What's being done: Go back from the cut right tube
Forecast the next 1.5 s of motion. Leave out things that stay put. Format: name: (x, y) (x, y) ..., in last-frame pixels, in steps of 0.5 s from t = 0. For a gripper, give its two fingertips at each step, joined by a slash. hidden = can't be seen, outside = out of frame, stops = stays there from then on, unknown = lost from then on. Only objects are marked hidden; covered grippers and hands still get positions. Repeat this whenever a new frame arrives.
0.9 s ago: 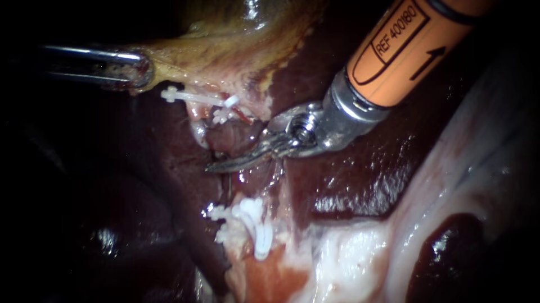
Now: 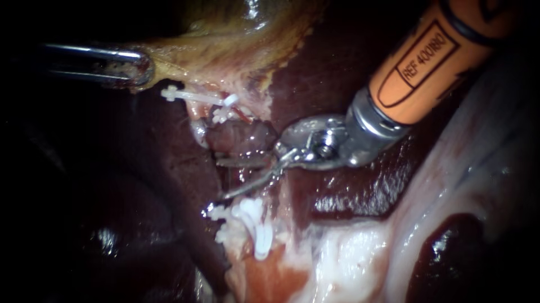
yellow-green gallbladder: (235, 44) (237, 43) (240, 42) (253, 43)
left gripper: (151, 62)/(149, 82) (154, 61)/(152, 80) (158, 60)/(155, 79) (183, 64)/(180, 83)
right gripper: (216, 162)/(210, 202) (272, 153)/(271, 199) (328, 144)/(331, 196) (343, 143)/(347, 197)

